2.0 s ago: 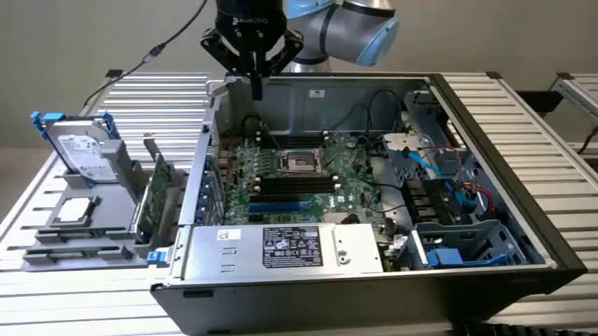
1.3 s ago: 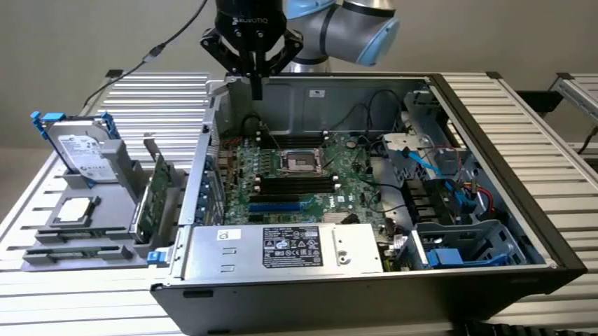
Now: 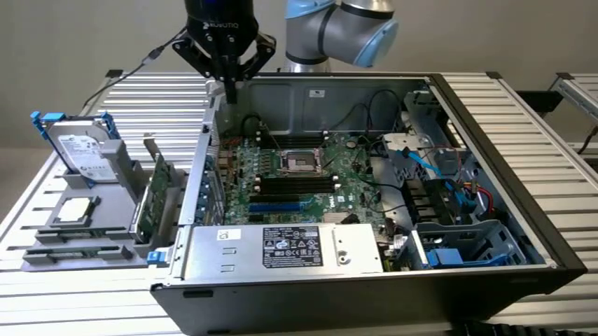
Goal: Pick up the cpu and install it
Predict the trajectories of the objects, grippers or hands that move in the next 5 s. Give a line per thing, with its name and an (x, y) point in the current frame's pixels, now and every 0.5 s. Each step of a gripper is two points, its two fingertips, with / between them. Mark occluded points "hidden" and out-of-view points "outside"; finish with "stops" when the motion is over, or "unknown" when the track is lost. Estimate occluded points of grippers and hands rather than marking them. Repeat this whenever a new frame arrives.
gripper: (232, 102)/(232, 102) (220, 105)/(220, 105) (208, 108)/(207, 108) (194, 111)/(194, 111) (180, 114)/(179, 114) (164, 118)/(164, 118) (149, 121)/(148, 121) (134, 124)/(134, 124) (121, 127)/(121, 127) (109, 130)/(109, 130) (99, 132)/(98, 132)

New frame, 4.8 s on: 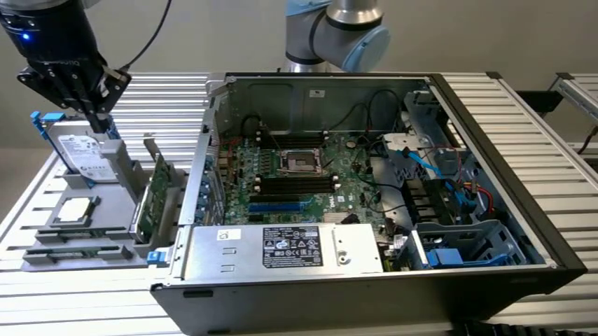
gripper: (103, 131)/(102, 131) (93, 134)/(93, 134) (85, 136)/(84, 136) (77, 137)/(77, 137) (71, 139)/(71, 139) (65, 141)/(64, 141) (58, 143)/(58, 142) (52, 144)/(51, 144) (54, 146)/(36, 145) (49, 148)/(21, 146) (42, 152)/(9, 150)

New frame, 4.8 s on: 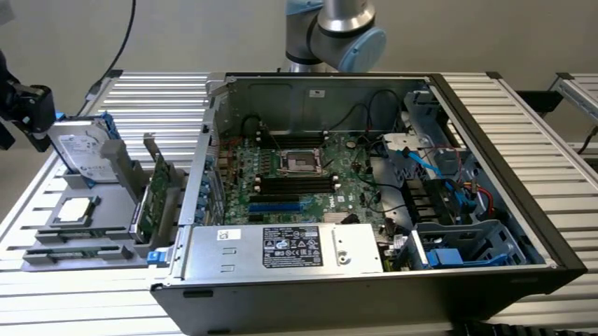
gripper: (44, 150)/(11, 148) (44, 155)/(11, 153) (50, 159)/(18, 157) (55, 163)/(23, 161) (59, 167)/(27, 166) (63, 171)/(28, 170) (67, 174)/(30, 174) (70, 178)/(34, 178) (73, 182)/(37, 182) (75, 185)/(40, 186) (78, 189)/(43, 189)

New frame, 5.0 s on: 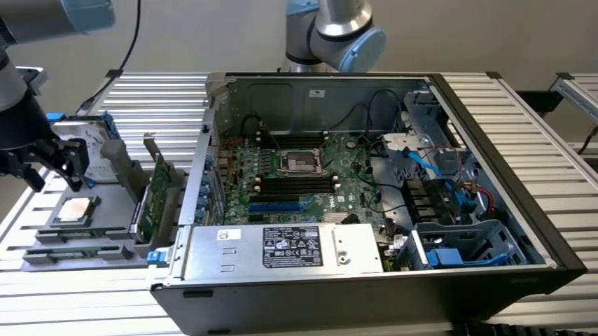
gripper: (78, 189)/(43, 189) (81, 192)/(47, 193) (83, 195)/(50, 196) (86, 199)/(53, 199) (88, 202)/(55, 202) (89, 205)/(57, 205) (91, 208)/(59, 208) stops

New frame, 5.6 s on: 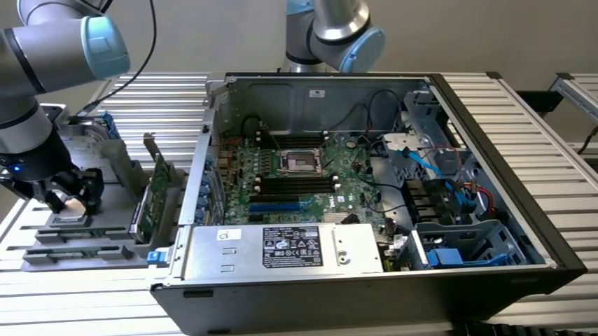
silver square CPU: (74, 209) (74, 209) (74, 209) (74, 209) (74, 209) (74, 209) (74, 209) (74, 209) (73, 209) (72, 207) (66, 199)

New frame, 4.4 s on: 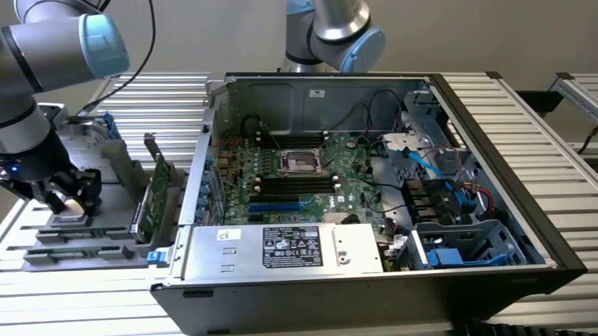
silver square CPU: (73, 208) (67, 201) (62, 193) (55, 186) (46, 176) (38, 166) (29, 156) (28, 143) (30, 129) (32, 116) (37, 104)
gripper: (91, 211)/(63, 211) (87, 207)/(59, 207) (81, 200)/(52, 199) (75, 192)/(45, 191) (67, 183)/(36, 182) (58, 173)/(26, 173) (51, 162)/(18, 161) (49, 147)/(15, 145) (51, 133)/(16, 131) (56, 122)/(20, 120) (61, 110)/(24, 108)

